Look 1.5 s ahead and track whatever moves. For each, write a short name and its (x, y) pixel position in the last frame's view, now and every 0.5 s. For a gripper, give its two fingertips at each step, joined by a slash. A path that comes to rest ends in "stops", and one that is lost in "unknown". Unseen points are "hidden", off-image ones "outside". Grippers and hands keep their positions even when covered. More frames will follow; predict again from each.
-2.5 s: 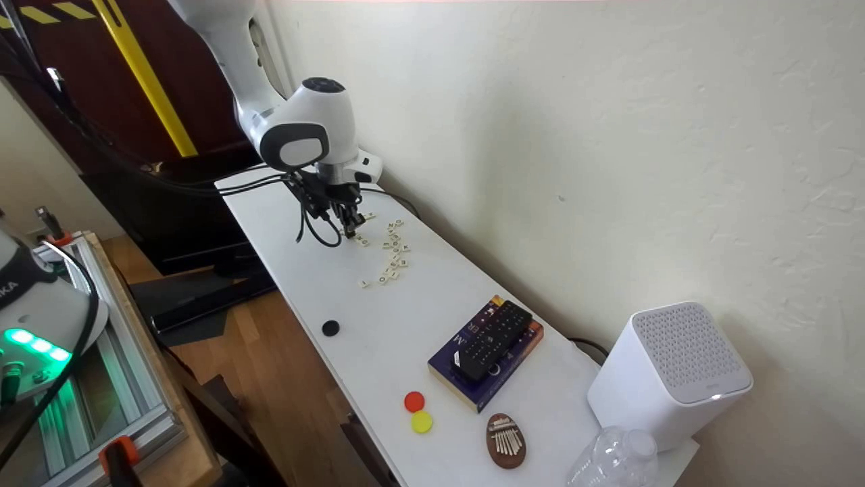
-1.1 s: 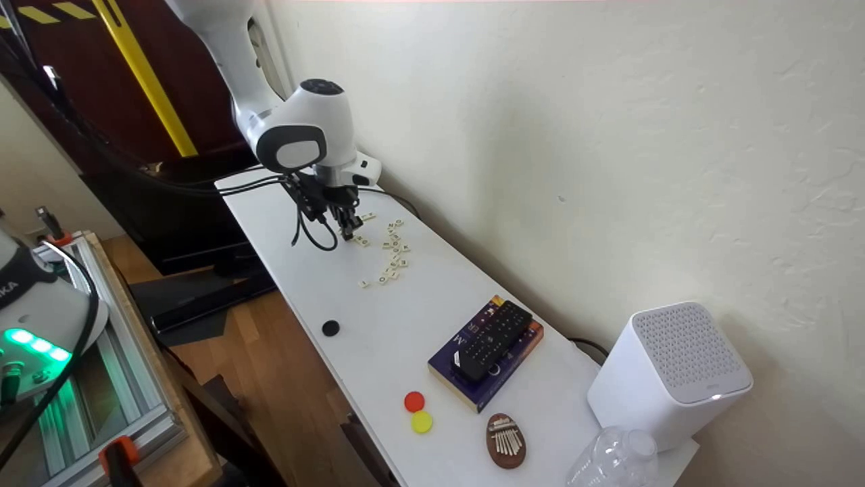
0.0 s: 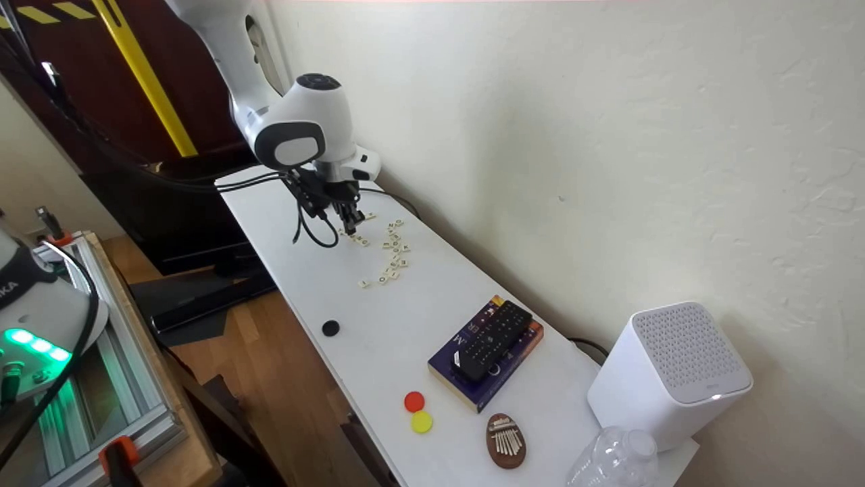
gripper: (351, 233)/(350, 231) (355, 232)/(343, 219) (356, 229)/(334, 212) (352, 225)/(328, 210)

